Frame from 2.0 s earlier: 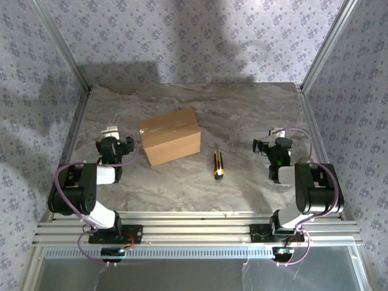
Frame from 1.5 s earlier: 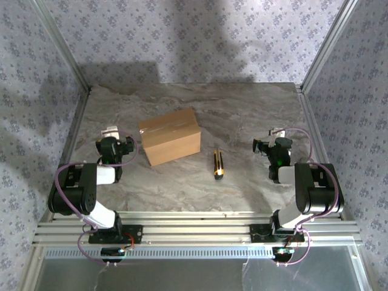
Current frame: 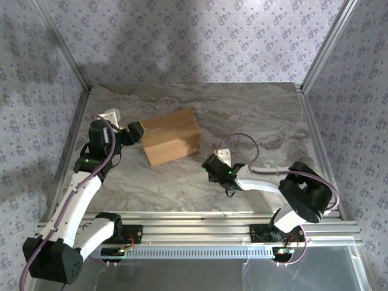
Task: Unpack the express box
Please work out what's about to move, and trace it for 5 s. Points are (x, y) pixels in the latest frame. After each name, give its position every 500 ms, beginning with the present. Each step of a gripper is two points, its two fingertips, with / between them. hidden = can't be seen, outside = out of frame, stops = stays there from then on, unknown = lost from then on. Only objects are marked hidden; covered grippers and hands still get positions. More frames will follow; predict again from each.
yellow and black utility knife: (218, 164) hidden hidden hidden hidden (228, 143) (228, 140) (228, 141) stops
robot's left gripper: (123, 129)/(139, 124) (123, 132)/(139, 128) (124, 132)/(139, 128) (124, 132)/(139, 128) (131, 129)/(145, 126) (176, 131)/(187, 130) (212, 127)/(221, 127) (217, 129)/(225, 128) (227, 131)/(229, 130) stops
robot's right gripper: (214, 171)/(231, 170) (213, 168)/(226, 167) (215, 168)/(224, 168) (214, 167)/(224, 167) (218, 167)/(224, 167) (230, 151)/(237, 149) (226, 151)/(233, 149) (226, 150)/(232, 148) (226, 148)/(233, 146) (222, 147)/(238, 144) (221, 154)/(241, 152)

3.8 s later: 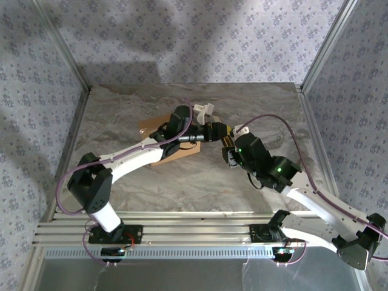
yellow and black utility knife: (228, 141) (228, 142) (228, 143) (228, 143) (227, 142) (226, 142) (226, 141) (227, 141) (229, 141) (228, 135) (227, 130)
robot's left gripper: (225, 132)/(230, 130) (229, 129)/(230, 129) (227, 126)/(229, 126) (225, 131)/(226, 130) (223, 133)/(225, 133) (224, 136)/(225, 135) (225, 135)/(227, 134) (226, 134)/(228, 133) (226, 134)/(230, 132) (200, 128)/(210, 124) (129, 137)/(139, 129)
robot's right gripper: (226, 148)/(232, 147) (226, 147)/(234, 145) (222, 151)/(242, 149) (220, 153)/(240, 152) (218, 149)/(234, 148) (217, 146)/(233, 145) (218, 146)/(231, 146) (220, 145)/(229, 145) (222, 147)/(229, 146) (228, 150)/(236, 150) (222, 131)/(230, 132)

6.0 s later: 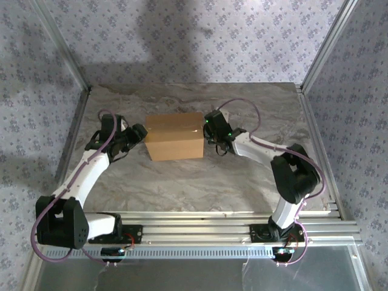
brown cardboard box: (175, 136) (189, 149) (196, 155) stops
yellow and black utility knife: (214, 126) (223, 152) (234, 156) (241, 156) (237, 166) (232, 175) (231, 181) (233, 182) (232, 180) (231, 179) (230, 178)
robot's left gripper: (136, 141)/(145, 132) (153, 133)/(162, 126) (159, 135)/(169, 129) (153, 129)/(164, 124) (153, 135)/(166, 130) (164, 137)/(176, 133) (166, 137)/(178, 133) (168, 134)/(181, 130) (172, 134)/(184, 131) stops
robot's right gripper: (207, 130)/(214, 131) (219, 160)/(227, 160) (230, 161)/(238, 162) (239, 159)/(247, 160) (240, 171)/(249, 171) (231, 186)/(239, 185) (229, 188)/(238, 187) (232, 191)/(240, 191) (231, 189)/(239, 188) (228, 188)/(237, 187) (227, 187)/(236, 187)

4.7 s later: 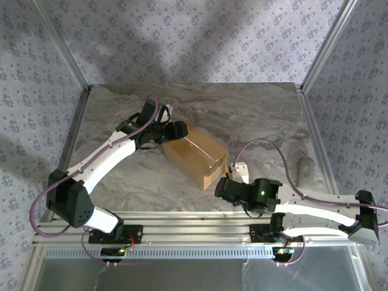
yellow and black utility knife: (230, 178) (229, 178) (228, 178) (227, 178) (226, 177) (225, 177) (222, 176) (222, 176) (221, 175) (219, 174) (216, 176)
robot's left gripper: (173, 136)/(186, 132) (173, 135)/(186, 131) (174, 134)/(186, 130) (175, 134)/(187, 130) (173, 123)/(186, 120) (159, 122)/(172, 118) (169, 125)/(181, 123) (172, 124)/(183, 122) stops

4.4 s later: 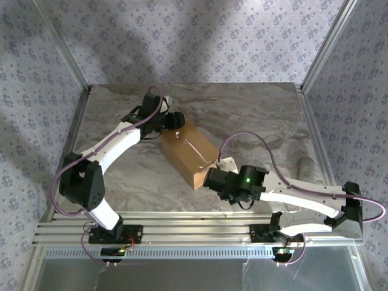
yellow and black utility knife: (220, 173) (217, 176) (214, 178) (214, 179) (217, 178) (220, 177) (218, 176) (217, 175) (216, 175) (213, 175) (208, 174)
robot's left gripper: (173, 123)/(184, 121) (173, 123)/(184, 121) (173, 123)/(183, 121) (174, 124)/(185, 121) (177, 125)/(187, 122) (179, 119)/(191, 117) (174, 121)/(189, 118) (168, 118)/(187, 116) (154, 120)/(174, 116) (144, 161)/(160, 158) (160, 178)/(173, 175)
robot's right gripper: (223, 188)/(231, 186) (225, 187)/(233, 183) (224, 188)/(232, 184) (224, 188)/(232, 183) (223, 186)/(231, 183) (225, 185)/(234, 182) (223, 183)/(231, 181) (221, 183)/(229, 180) (220, 183)/(229, 181) (219, 183)/(227, 181) (214, 183)/(222, 180)

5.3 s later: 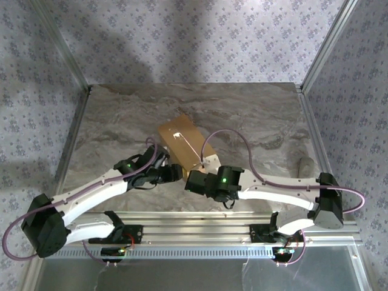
brown cardboard box: (188, 148) (190, 148) (192, 149) (194, 149) (193, 149) (193, 148) (192, 148) (193, 147) (193, 147) (194, 148) (199, 155)
yellow and black utility knife: (204, 174) (202, 177) (200, 181) (200, 184) (208, 187) (215, 190) (221, 188) (222, 167) (223, 147) (223, 134) (214, 153)
robot's left gripper: (167, 176)/(180, 173) (173, 173)/(187, 171) (171, 172)/(185, 170) (162, 159)/(177, 157) (174, 131)/(189, 130) (176, 133)/(191, 132) (175, 132)/(189, 131) (160, 135)/(176, 134) (150, 157)/(164, 153) (159, 153)/(173, 149) (163, 148)/(177, 144)
robot's right gripper: (211, 183)/(220, 180) (205, 186)/(213, 182) (202, 187)/(210, 183) (206, 189)/(214, 186) (205, 190)/(213, 186) (207, 194)/(215, 190) (226, 195)/(234, 192) (245, 166)/(254, 166) (230, 142)/(239, 141) (219, 139)/(227, 139) (214, 160)/(222, 159)

